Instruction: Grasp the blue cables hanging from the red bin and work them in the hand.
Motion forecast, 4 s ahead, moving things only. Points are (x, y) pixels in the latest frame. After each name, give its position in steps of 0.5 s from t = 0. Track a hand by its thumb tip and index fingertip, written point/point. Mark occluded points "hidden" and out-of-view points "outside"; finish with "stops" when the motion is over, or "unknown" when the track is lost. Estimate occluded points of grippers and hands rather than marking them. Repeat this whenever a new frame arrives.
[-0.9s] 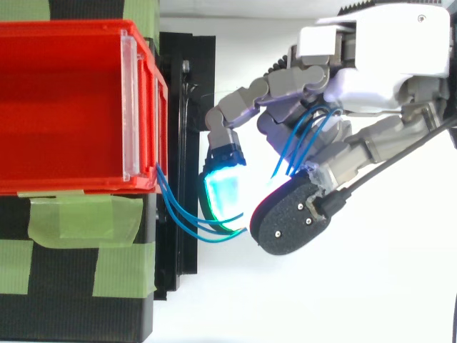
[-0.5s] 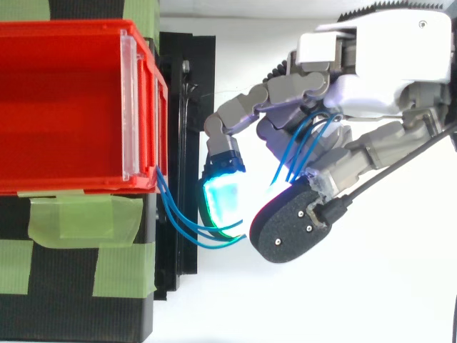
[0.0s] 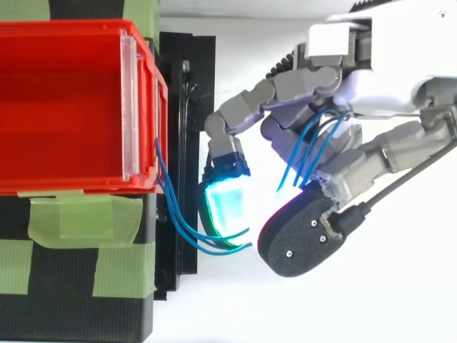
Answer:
blue cables: (252, 207) (260, 204) (258, 183) stops
robot hand: (270, 259)/(234, 240) (282, 262)/(242, 240) (275, 232)/(245, 212) (277, 239)/(251, 217) (277, 237)/(252, 215) (277, 237)/(252, 215) (277, 237)/(252, 215) (273, 234)/(251, 211) (273, 235)/(252, 211)

